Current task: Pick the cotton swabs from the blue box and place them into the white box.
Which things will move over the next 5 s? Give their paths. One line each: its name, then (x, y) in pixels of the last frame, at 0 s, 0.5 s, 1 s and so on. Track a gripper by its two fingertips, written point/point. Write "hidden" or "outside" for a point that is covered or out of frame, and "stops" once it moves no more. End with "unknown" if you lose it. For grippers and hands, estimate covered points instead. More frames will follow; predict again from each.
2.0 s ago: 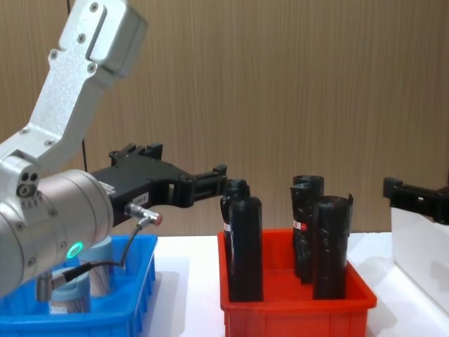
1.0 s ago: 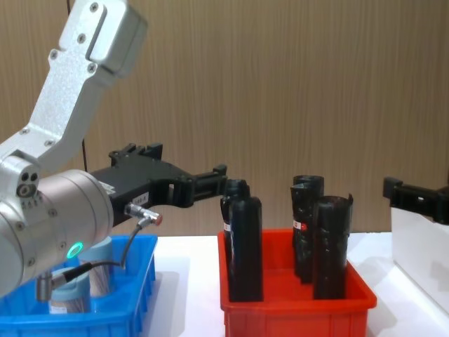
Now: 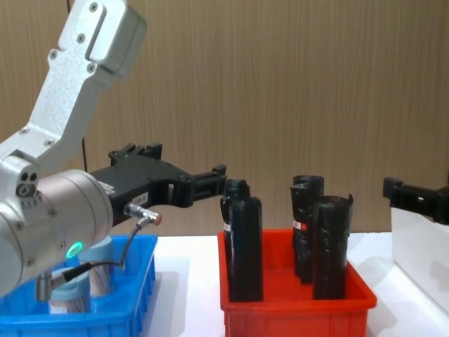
clear swab jar with blue lid: (69, 296) (69, 296) (69, 296) (69, 296) (69, 296) (69, 296) (71, 296) (75, 296) (82, 284) (90, 263) (97, 243)
left gripper: (156, 153)/(221, 179) (136, 164)/(201, 185) (110, 184)/(173, 199) (81, 210)/(142, 220) (60, 229)/(121, 236) (40, 248)/(99, 251) (40, 262)/(98, 266) (54, 274)/(110, 280) (66, 264)/(117, 271) (77, 241)/(120, 249) (88, 218)/(122, 226)

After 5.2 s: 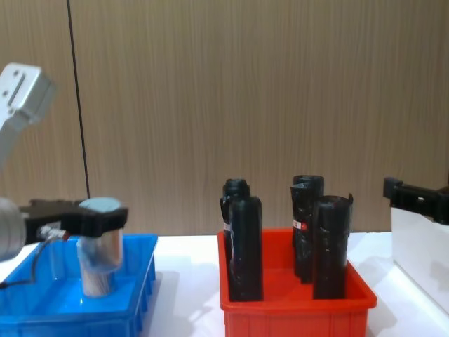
clear swab jar with blue lid: (100, 235) (157, 194) (215, 161) (271, 142) (326, 128) (342, 122) (347, 119) stops
left gripper: (93, 209)/(123, 217) (145, 166)/(176, 173) (204, 131)/(232, 136) (263, 108)/(289, 109) (319, 91)/(347, 86) (334, 84)/(364, 79) (340, 81)/(370, 76) stops
right gripper: (388, 188)/(448, 178) (388, 188)/(448, 178) (388, 188)/(448, 178) (388, 188)/(448, 178) (388, 188)/(448, 178) (388, 188)/(448, 178) (388, 188)/(448, 178) (398, 192)/(448, 182) (402, 185)/(448, 176) (376, 158)/(431, 150) (349, 166)/(404, 155)

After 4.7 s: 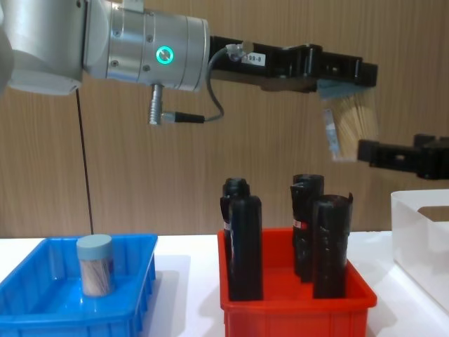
clear swab jar with blue lid: (349, 117) (349, 117) (349, 117) (349, 117) (349, 117) (353, 116) (356, 116) (360, 119) (399, 138) (423, 150) hidden
left gripper: (342, 81)/(373, 75) (342, 81)/(373, 75) (342, 81)/(373, 75) (342, 81)/(373, 75) (342, 81)/(373, 75) (343, 79)/(375, 73) (326, 86)/(378, 72) stops
right gripper: (363, 151)/(420, 143) (340, 176)/(393, 162) (333, 166)/(386, 155) (327, 157)/(379, 148) (321, 148)/(373, 140) (326, 147)/(354, 143) (328, 147)/(357, 143) (332, 150)/(361, 146) (373, 169)/(404, 164) (397, 180)/(430, 176) outside

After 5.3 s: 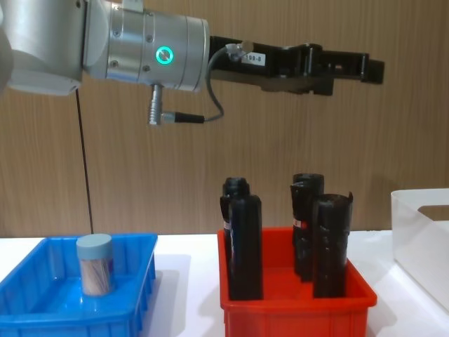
left gripper: (326, 86)/(379, 72) (326, 86)/(379, 72) (326, 86)/(379, 72) (326, 86)/(379, 72) (326, 86)/(379, 72) (326, 86)/(379, 72) (319, 92)/(373, 81) (289, 117)/(342, 118) (253, 133)/(308, 143) (218, 146)/(274, 165) (183, 152)/(244, 176)
right gripper: outside outside outside outside outside outside outside (445, 184)/(448, 176) (424, 185)/(448, 177) (398, 187)/(448, 178) (388, 188)/(448, 178)

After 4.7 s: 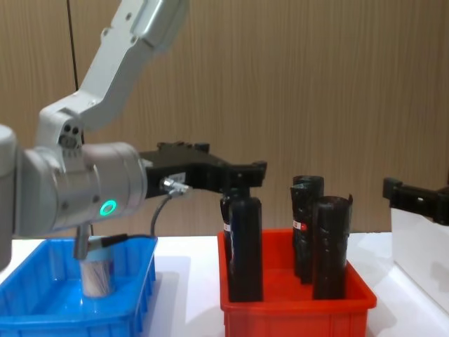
black garbage bag roll: (331, 253) (331, 253) (331, 253) (331, 253) (331, 253) (331, 253) (331, 253) (331, 253) (331, 253) (331, 251) (329, 242)
left gripper: (203, 152)/(261, 173) (170, 153)/(233, 178) (161, 153)/(225, 179) stops
right gripper: (388, 188)/(448, 178) (388, 188)/(448, 178) (387, 190)/(448, 179) (387, 191)/(448, 181) (370, 205)/(428, 194) (350, 222)/(401, 210) (335, 229)/(383, 217) (324, 230)/(370, 219) (315, 230)/(357, 221) (314, 231)/(345, 223) (313, 221)/(338, 214)

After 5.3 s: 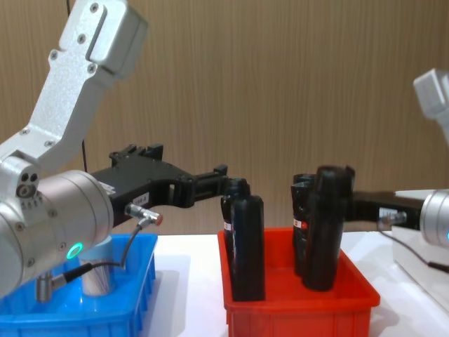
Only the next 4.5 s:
black garbage bag roll: (327, 228) (336, 164) (383, 132) (431, 118) (448, 133) hidden hidden hidden hidden hidden
right gripper: (313, 204)/(338, 199) (324, 138)/(350, 136) (370, 105)/(396, 105) (412, 86)/(440, 87) outside outside outside outside outside outside

